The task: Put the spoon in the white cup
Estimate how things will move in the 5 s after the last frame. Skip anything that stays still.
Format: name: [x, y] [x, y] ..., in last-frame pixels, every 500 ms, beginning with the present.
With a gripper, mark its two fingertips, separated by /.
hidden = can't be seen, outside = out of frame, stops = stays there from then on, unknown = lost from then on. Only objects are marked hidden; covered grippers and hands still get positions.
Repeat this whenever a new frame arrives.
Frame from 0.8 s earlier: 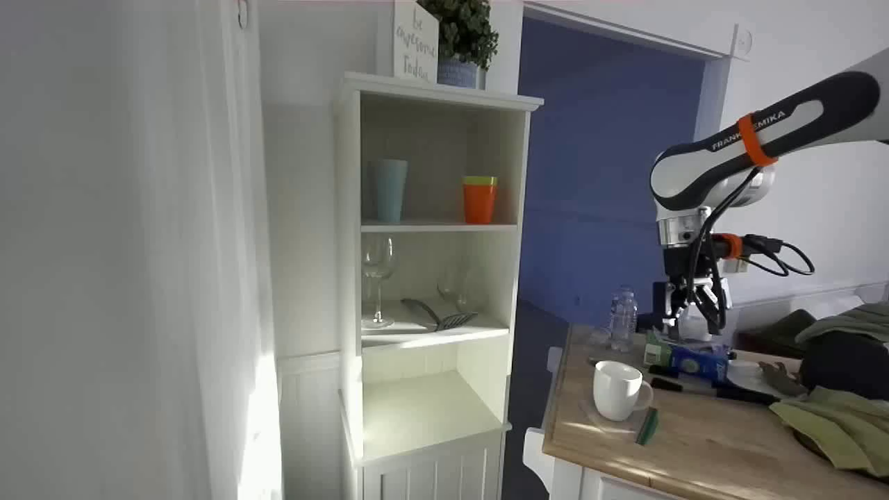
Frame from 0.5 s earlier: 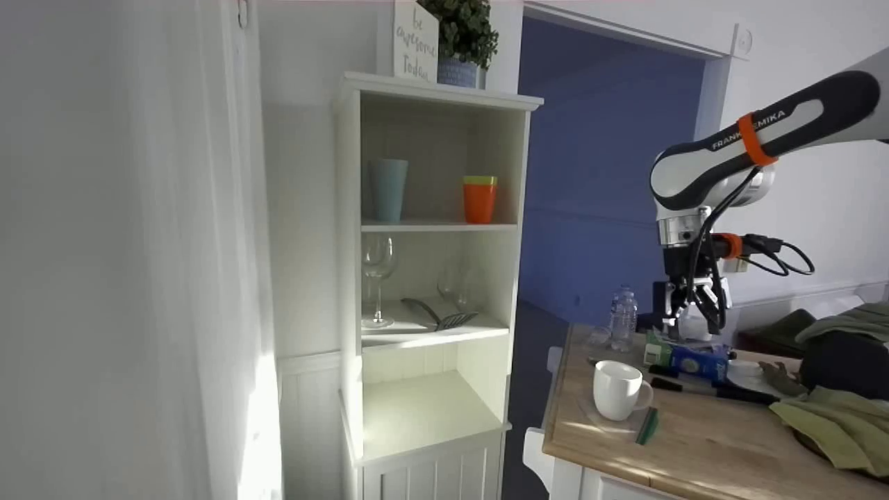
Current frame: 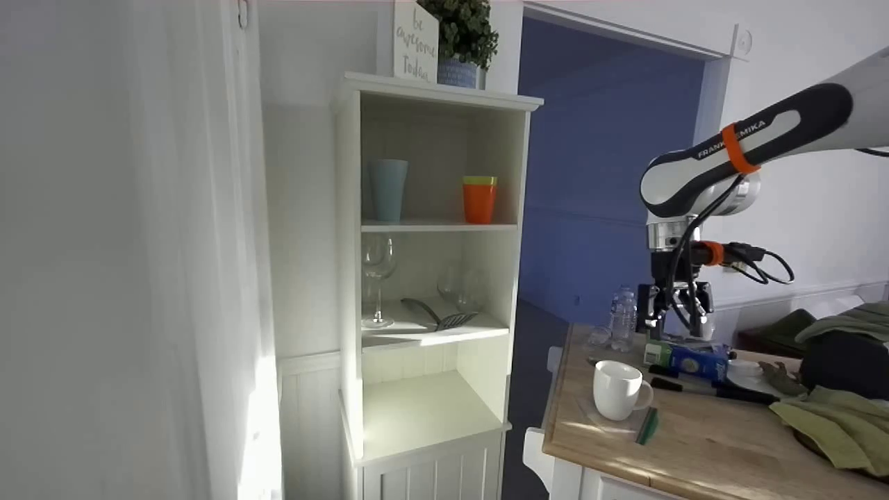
gripper: [695, 336]/[658, 339] [649, 333]/[614, 334] [630, 333]/[599, 335] [627, 351]/[599, 354] [626, 355]/[597, 357] [626, 367]/[597, 370] [621, 370]/[595, 372] [614, 373]/[598, 374] [610, 374]/[603, 375] [615, 376]/[612, 376] [621, 367]/[619, 367]

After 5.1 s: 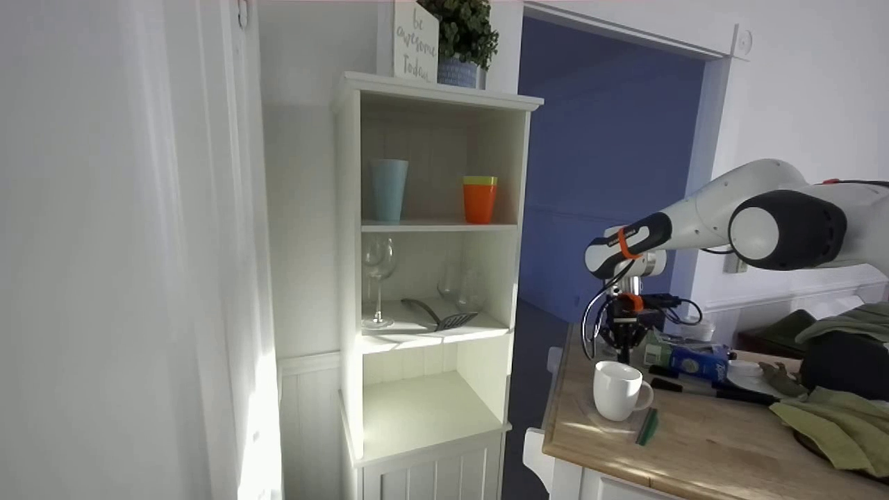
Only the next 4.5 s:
metal spoon: [618, 360] [648, 341] [649, 341] [636, 351] [622, 361] [616, 369] [614, 377] stops
gripper: [627, 362]/[624, 362] [658, 342]/[655, 343] [677, 333]/[674, 333] [639, 347]/[635, 346] [630, 361]/[626, 360] [623, 371]/[619, 370] [622, 374]/[619, 374] [629, 376]/[616, 375] [631, 368]/[608, 365] [626, 328]/[596, 325]

